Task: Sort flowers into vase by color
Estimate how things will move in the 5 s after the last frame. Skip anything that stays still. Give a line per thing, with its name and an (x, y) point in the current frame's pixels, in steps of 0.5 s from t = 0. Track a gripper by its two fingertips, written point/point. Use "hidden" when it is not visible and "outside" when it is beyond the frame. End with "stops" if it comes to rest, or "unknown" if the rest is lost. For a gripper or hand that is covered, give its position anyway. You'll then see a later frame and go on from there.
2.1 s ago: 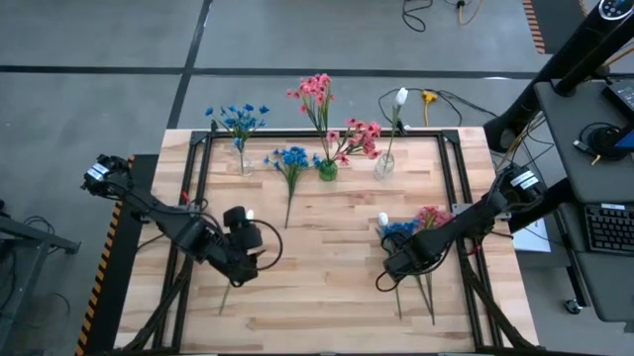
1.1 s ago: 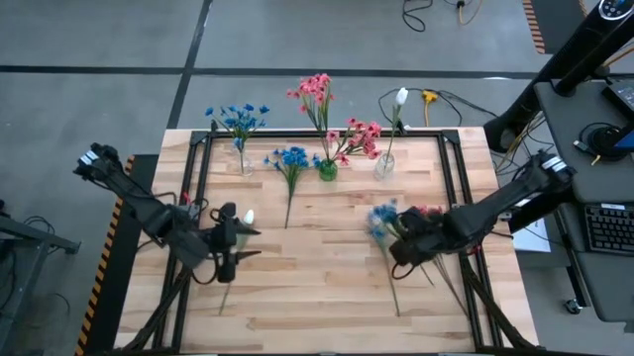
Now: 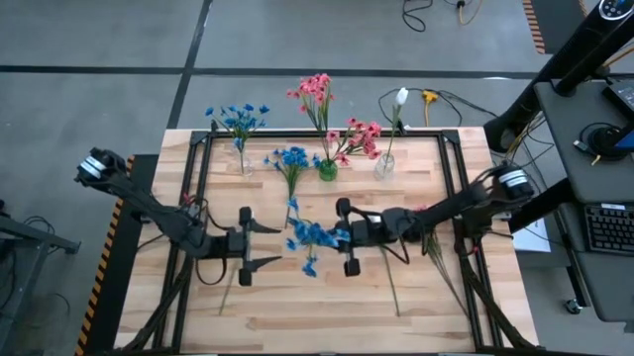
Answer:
blue flower bunch: (317, 238) (307, 239) (297, 240) (292, 234) (246, 182) (224, 147) (213, 127) (211, 121) (213, 121) (216, 122) (220, 127)
robot's left gripper: (281, 233)/(282, 256) (297, 231)/(297, 251) (298, 235)/(299, 241) (296, 233)/(296, 234) (261, 185)/(261, 186) (238, 146)/(238, 146) (225, 131)/(225, 131) (223, 123)/(224, 123) (225, 120)/(225, 121) (228, 122)/(230, 123) (227, 123)/(234, 125)
robot's right gripper: (313, 240)/(313, 240) (298, 242)/(298, 241) (296, 240)/(296, 240) (298, 241)/(298, 228) (315, 234)/(316, 218) (316, 233)/(317, 218) stops

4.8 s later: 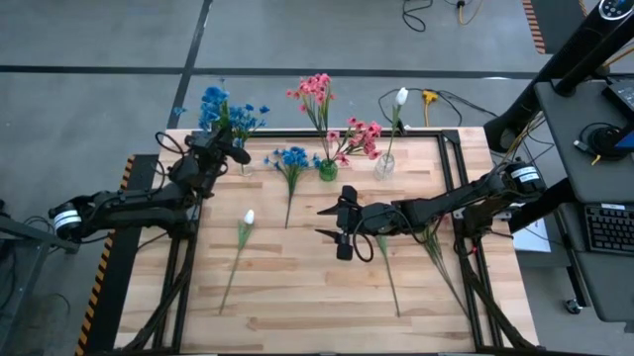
blue flower bunch: (217, 123) (224, 132) (229, 141) stops
robot's left gripper: (229, 123)/(231, 124) (225, 125)/(239, 128) (222, 133)/(240, 139) (212, 143)/(230, 150) (209, 147)/(227, 155) (189, 159)/(208, 164) (232, 141)/(241, 156) (255, 173)/(262, 195) (264, 218)/(268, 239) (274, 230)/(283, 248) (281, 236)/(290, 254)
robot's right gripper: (315, 228)/(317, 214) (315, 228)/(317, 214) (316, 228)/(318, 214) (316, 227)/(318, 213) (318, 227)/(320, 214) (334, 215)/(338, 202) (348, 242)/(352, 233) (400, 243)/(411, 236) (405, 240)/(415, 233) (391, 237)/(399, 229) (393, 248)/(402, 240)

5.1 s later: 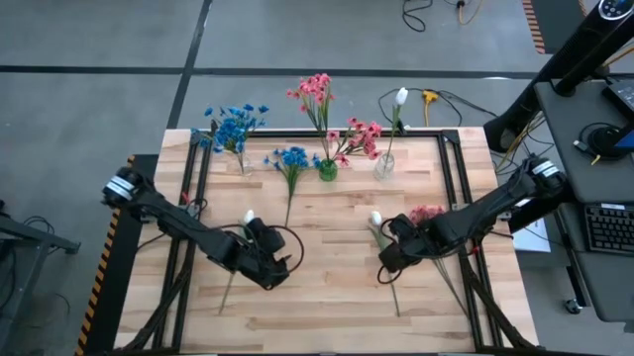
white tulip: (385, 256) (385, 256) (384, 250) (380, 241) (377, 231) (373, 195) (384, 165) (395, 150) (399, 142) (403, 133) (404, 132)
robot's left gripper: (281, 237)/(290, 255) (286, 241)/(291, 261) (286, 238)/(293, 258) (287, 234)/(293, 254) (290, 236)/(296, 256) (293, 243)/(294, 264) (289, 233)/(286, 257) (268, 215)/(268, 240) (266, 213)/(265, 237) (273, 216)/(272, 241) (279, 218)/(279, 242)
robot's right gripper: (389, 251)/(398, 244) (383, 256)/(395, 248) (374, 249)/(384, 242) (377, 248)/(377, 247) (371, 225)/(372, 224) (366, 189)/(366, 189) (376, 160)/(376, 159) (403, 136)/(403, 136) (410, 124)/(410, 124) (406, 123)/(407, 123) (404, 123)/(405, 123)

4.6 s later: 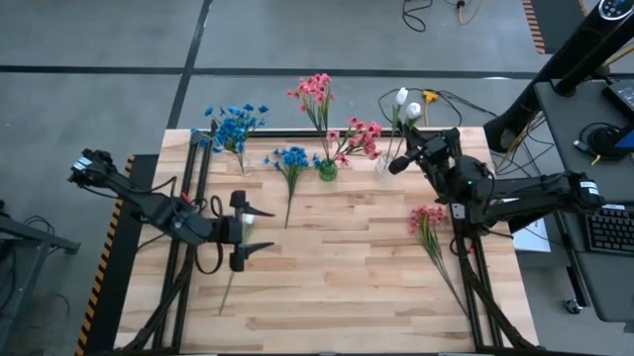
robot's left gripper: (274, 217)/(274, 242) (280, 219)/(280, 243) (280, 220)/(280, 244) (285, 224)/(282, 247) (284, 220)/(281, 244) (277, 210)/(276, 234) stops
robot's right gripper: (405, 123)/(406, 123) (404, 124)/(404, 123) (404, 123)/(405, 123) (403, 123)/(403, 123) (404, 121)/(405, 120) (403, 113)/(404, 113) (403, 113)/(404, 113) (402, 114)/(405, 113) (399, 116)/(409, 112) (399, 119)/(415, 112) (403, 117)/(424, 108)

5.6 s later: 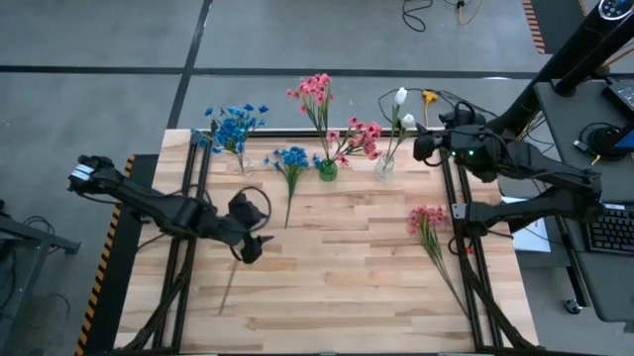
white tulip: (398, 141) (400, 149) (402, 156) stops
robot's left gripper: (267, 217)/(273, 236) (249, 226)/(258, 242) (227, 235)/(240, 248) (226, 238)/(239, 252) (239, 237)/(251, 252) (281, 212)/(292, 228) (289, 194)/(301, 205) (290, 193)/(300, 201) (294, 197)/(296, 198) (287, 192)/(287, 192) (275, 194)/(275, 195)
robot's right gripper: (417, 124)/(437, 116) (405, 156)/(423, 148) (412, 160)/(430, 153) (414, 151)/(433, 143) (420, 141)/(438, 132) stops

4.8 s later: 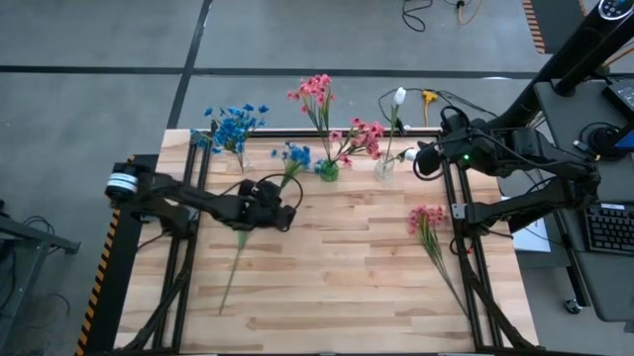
blue flower bunch: (292, 169) (295, 188) (310, 223) (324, 255) (319, 229) (321, 224) (325, 225) (326, 225) (326, 225) (327, 226) (318, 226)
robot's left gripper: (280, 190)/(280, 191) (271, 206)/(271, 206) (275, 232)/(275, 232) (289, 261)/(289, 262) (289, 238)/(289, 238) (295, 240)/(295, 241) (297, 238)/(297, 238) (298, 236)/(298, 237) (300, 236)/(300, 237) (299, 227)/(301, 234) (298, 224)/(302, 240)
robot's right gripper: (418, 143)/(437, 132) (423, 152)/(441, 142) (407, 187)/(421, 173) (392, 218)/(400, 200) (376, 245)/(377, 224) (338, 254)/(337, 232) (318, 255)/(319, 233) (311, 244)/(313, 223) (302, 240)/(302, 226) (302, 234)/(302, 233) (302, 228)/(302, 227)

